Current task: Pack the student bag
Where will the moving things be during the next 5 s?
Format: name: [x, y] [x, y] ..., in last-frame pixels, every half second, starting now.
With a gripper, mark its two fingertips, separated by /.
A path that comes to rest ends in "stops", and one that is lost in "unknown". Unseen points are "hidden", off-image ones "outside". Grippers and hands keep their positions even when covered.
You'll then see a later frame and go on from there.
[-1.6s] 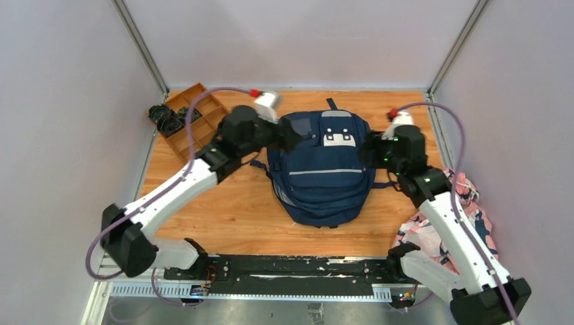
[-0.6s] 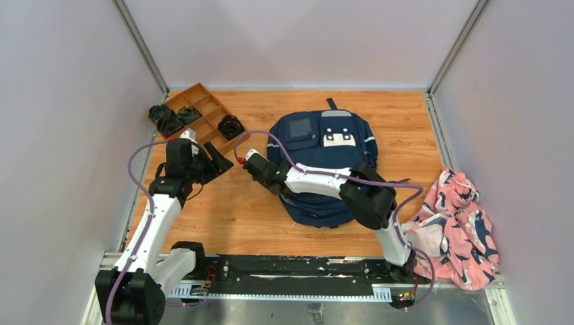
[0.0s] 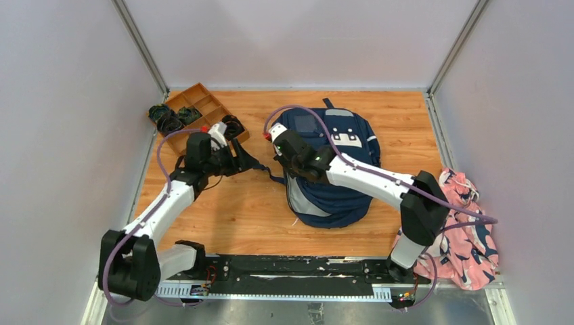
robot's left gripper: [247, 166]/[258, 162] [270, 166]/[279, 165] [287, 169]/[292, 169] [289, 163]/[294, 164] [296, 166]/[300, 167] [301, 166]/[306, 167] [302, 166]/[307, 167] [303, 170]/[307, 171] [301, 179]/[302, 179] [300, 175]/[304, 177] [303, 173]/[305, 173]
robot's right gripper: [291, 165]/[291, 165] [297, 168]/[297, 168] [301, 166]/[301, 166] [315, 168]/[315, 168] stops

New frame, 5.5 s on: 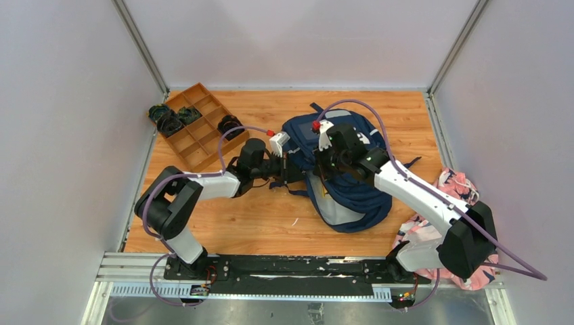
navy blue backpack: [339, 170] [340, 174] [341, 177] [339, 180] [337, 184] [336, 183] [335, 181] [333, 177] [330, 164] [329, 155] [330, 154]
robot's left gripper: [305, 178]/[306, 178] [306, 197]/[306, 198] [306, 206]/[306, 206] [303, 208]/[303, 208] [310, 218]/[310, 218] [303, 205]/[309, 211] [273, 212]/[288, 208] [285, 208]/[294, 204] [294, 192]/[294, 192] [299, 175]/[299, 175] [300, 175]/[300, 174]
robot's right gripper: [315, 171]/[315, 171] [306, 185]/[313, 181] [296, 167]/[307, 161] [298, 172]/[298, 172] [293, 154]/[293, 154] [310, 162]/[316, 161] [358, 188]/[376, 189] [372, 196]/[374, 196] [352, 160]/[364, 162] [328, 187]/[341, 185] [315, 205]/[327, 205]

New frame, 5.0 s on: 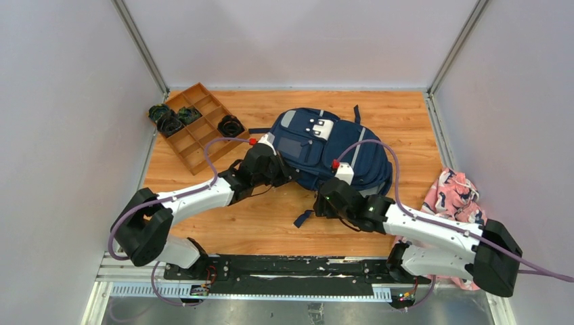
robot's left gripper: [300, 175]/[300, 174] [300, 175]/[300, 175] [300, 175]/[300, 175] [299, 173]/[299, 173] [289, 157]/[290, 156] [288, 135]/[296, 132] [296, 167]/[309, 164] [306, 187]/[317, 178] [306, 175]/[306, 175] [284, 150]/[284, 150] [287, 154]/[297, 151]
robot's right gripper: [314, 205]/[327, 205] [314, 196]/[323, 197] [315, 194]/[318, 194] [320, 194]/[320, 194] [336, 202]/[336, 202] [337, 204]/[337, 204] [331, 202]/[331, 202] [331, 202]/[331, 202] [334, 202]/[334, 202] [349, 199]/[349, 199] [340, 199]/[340, 199]

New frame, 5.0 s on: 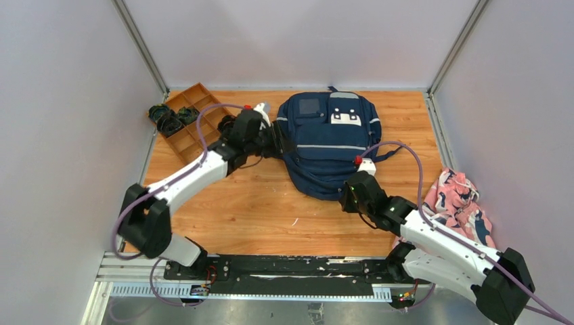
navy blue backpack: [329, 144] [329, 144] [329, 144] [329, 144] [328, 144] [321, 144] [317, 144] stops
robot's left gripper: [284, 149]/[294, 146] [304, 184]/[316, 179] [310, 179]/[322, 172] [311, 181]/[321, 175] [314, 179]/[315, 179] [285, 162]/[285, 162] [262, 149]/[272, 146] [303, 166]/[314, 176] [314, 177]/[324, 192] [317, 176]/[317, 176] [303, 174]/[303, 174]
robot's right gripper: [341, 199]/[341, 199] [338, 198]/[338, 198] [338, 198]/[338, 198] [338, 198]/[338, 198] [338, 198]/[338, 198] [342, 191]/[342, 191] [349, 183]/[349, 183] [349, 183]/[349, 183] [350, 183]/[350, 183] [352, 182]/[352, 182] [363, 175]/[363, 175]

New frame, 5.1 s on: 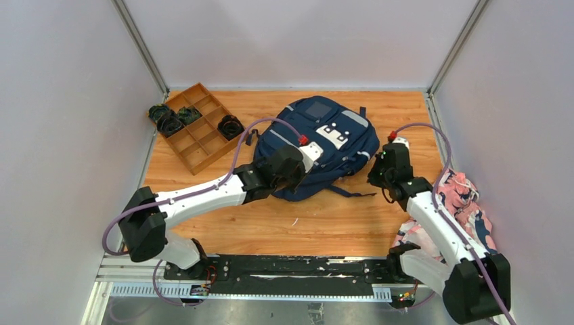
robot's left gripper: [300, 175]/[300, 175] [290, 180]/[290, 180] [296, 169]/[300, 173] [316, 183]/[323, 195] [311, 188]/[311, 188] [310, 171]/[310, 171] [318, 189]/[322, 195] [308, 192]/[312, 198] [305, 186]/[309, 192] [308, 182]/[315, 194] [306, 184]/[313, 196]
robot's right gripper: [369, 175]/[369, 175] [370, 168]/[381, 171] [352, 170]/[363, 171] [337, 191]/[351, 191] [337, 192]/[351, 191] [329, 190]/[341, 189] [332, 190]/[344, 189] [339, 195]/[352, 195] stops

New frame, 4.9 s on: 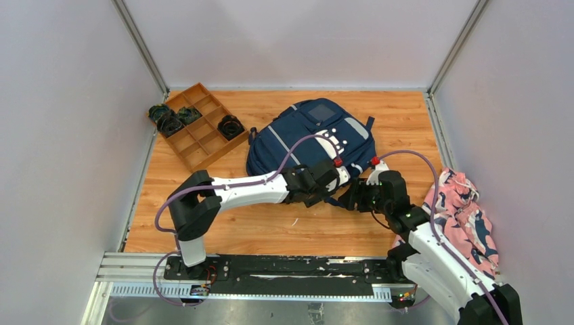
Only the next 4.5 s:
robot's left gripper: [306, 184]/[313, 196] [306, 188]/[311, 195] [307, 187]/[307, 187] [310, 186]/[310, 186] [309, 183]/[309, 183] [309, 183]/[309, 183] [309, 183]/[309, 183] [308, 182]/[308, 182] [301, 168]/[308, 175] [226, 140]/[250, 140]
robot's right gripper: [339, 198]/[352, 198] [339, 200]/[351, 201] [337, 199]/[350, 199] [328, 194]/[340, 193] [320, 191]/[331, 189] [319, 188]/[325, 186] [326, 186]/[326, 186] [337, 186]/[337, 186] [346, 175]/[360, 176] [387, 156]/[416, 164]

